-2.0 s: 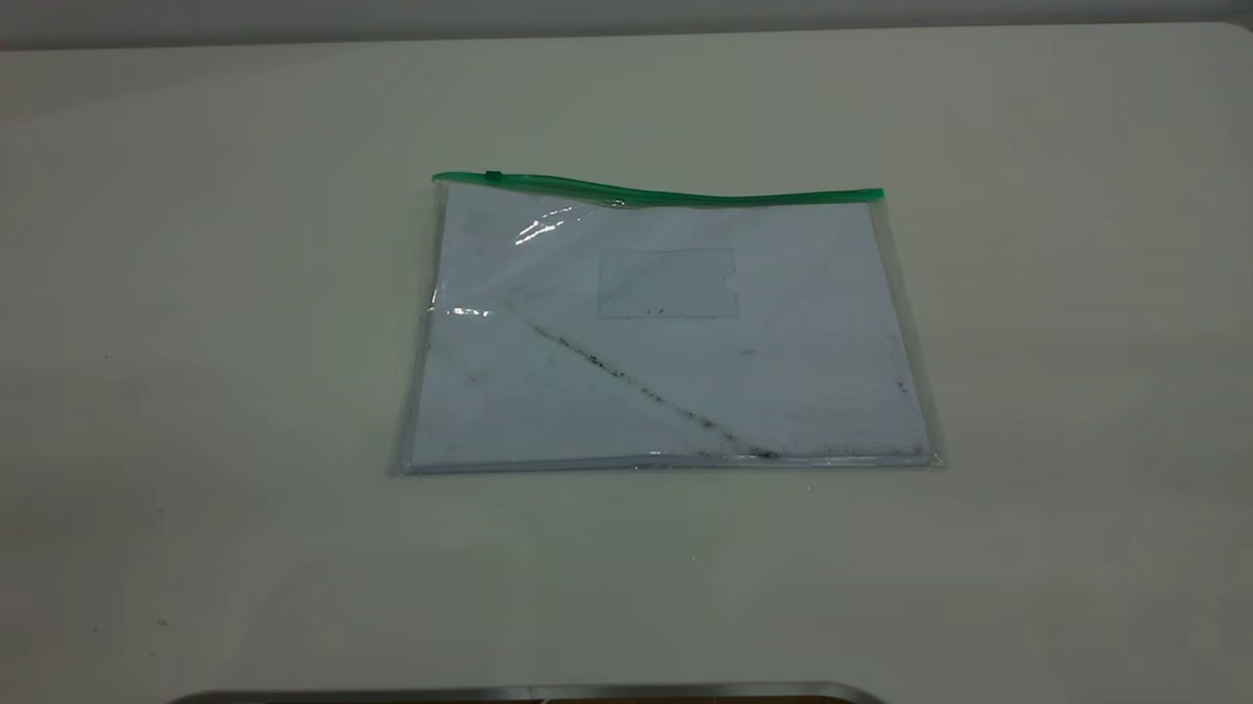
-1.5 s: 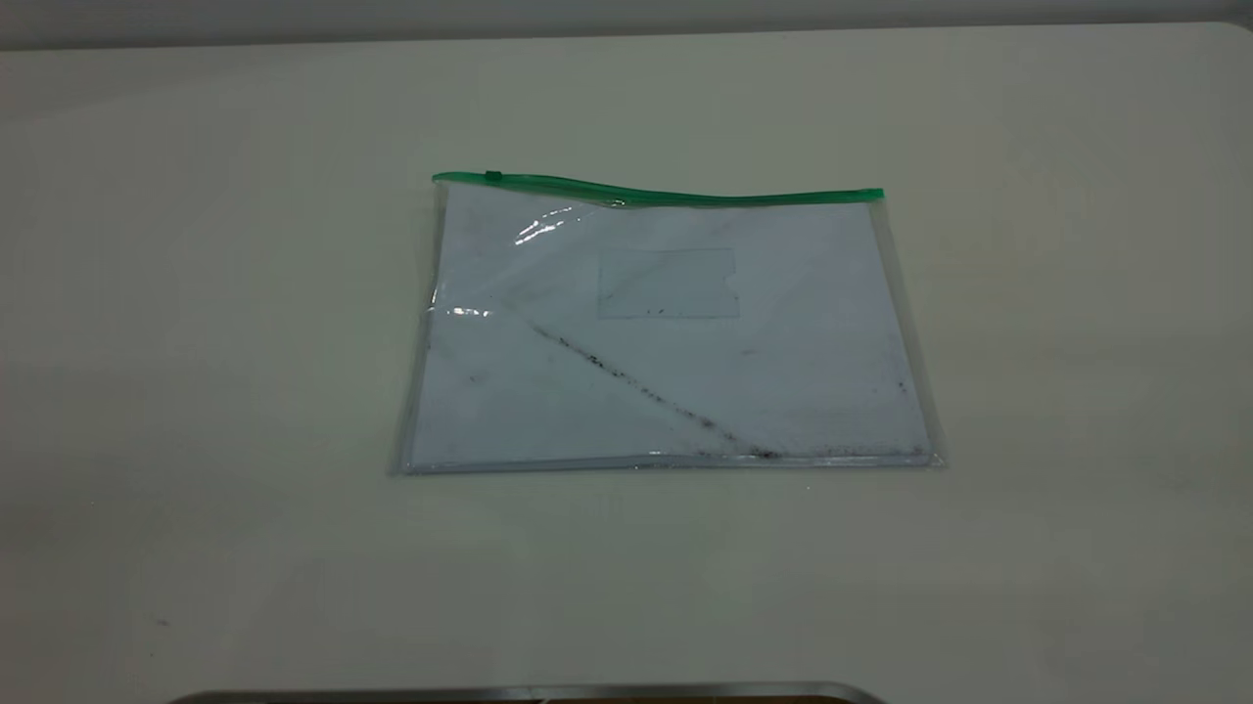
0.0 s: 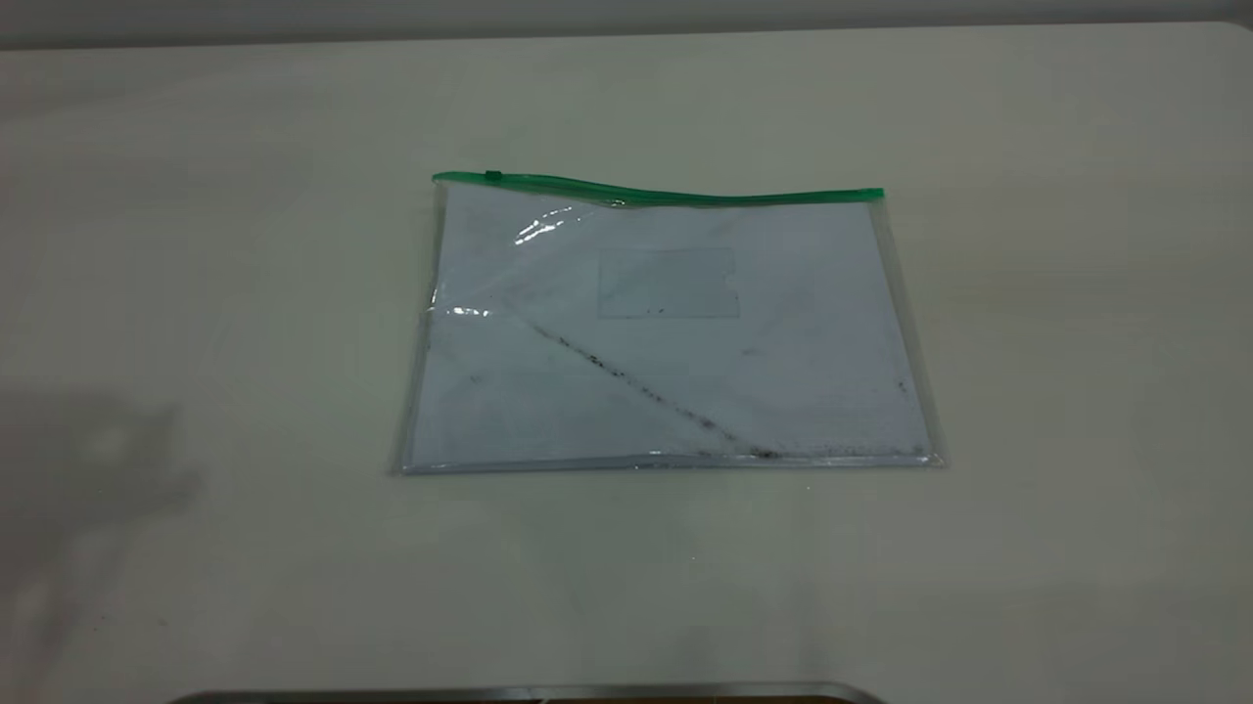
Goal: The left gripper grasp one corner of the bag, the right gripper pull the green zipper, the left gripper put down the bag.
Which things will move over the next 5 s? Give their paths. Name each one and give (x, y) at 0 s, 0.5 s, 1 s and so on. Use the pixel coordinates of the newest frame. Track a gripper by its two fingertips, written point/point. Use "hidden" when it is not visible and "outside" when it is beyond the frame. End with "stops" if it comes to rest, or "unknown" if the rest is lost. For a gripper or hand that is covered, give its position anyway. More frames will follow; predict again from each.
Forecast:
clear document bag with green zipper: (666, 327) (666, 327) (666, 327) (666, 327) (666, 327) (666, 326) (646, 327) (607, 336) (642, 355) (733, 362) (781, 358)
robot's left gripper: outside (115, 25)/(197, 2) (286, 100)/(342, 84) (390, 208)/(438, 203) (432, 233)/(478, 228) (468, 226)/(504, 217) (493, 218)/(496, 218) (465, 183)/(465, 185) (572, 125)/(570, 129) (708, 138)/(705, 143) (763, 114)/(759, 120)
robot's right gripper: outside outside outside outside outside outside outside (1145, 17)/(1227, 6) (893, 57)/(954, 35) (762, 101)/(809, 81) (759, 87)/(808, 67)

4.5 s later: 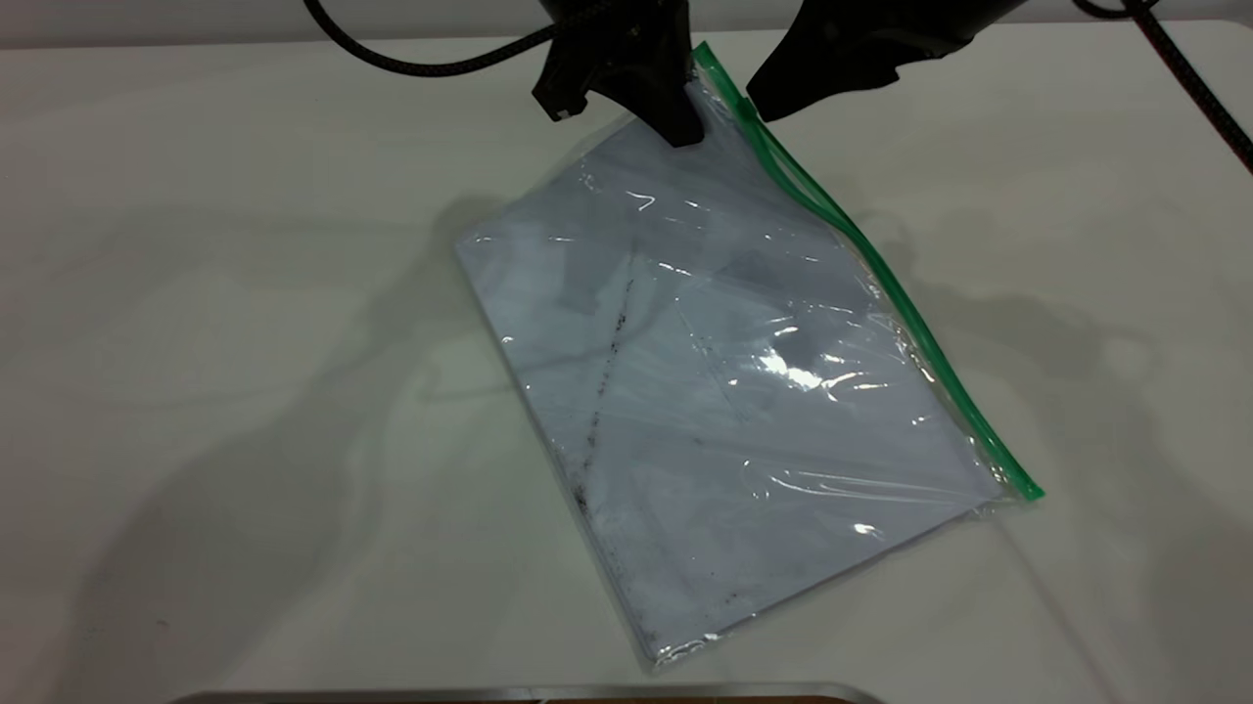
clear document bag with green zipper: (736, 362) (783, 358) (793, 350) (798, 345) (788, 339) (782, 324) (758, 315) (721, 341) (712, 366) (702, 382) (691, 398)
robot's left gripper: (711, 138)/(708, 143) (763, 113)/(760, 119) (767, 106)/(764, 112) (773, 101)/(771, 107) (758, 90)/(755, 96) (753, 80)/(750, 86) (680, 57)/(678, 62) (583, 114)/(581, 118) (575, 126)/(573, 131) (559, 105)/(549, 138) outside
robot's right gripper: (761, 103)/(808, 82) (759, 87)/(808, 67) (778, 79)/(790, 74) (784, 80)/(788, 79) (803, 105)/(807, 103) (847, 125)/(850, 124) (929, 210)/(932, 209) (1023, 305)/(1025, 303) (1041, 316)/(1045, 315) (1010, 285)/(1042, 270) (996, 12)/outside

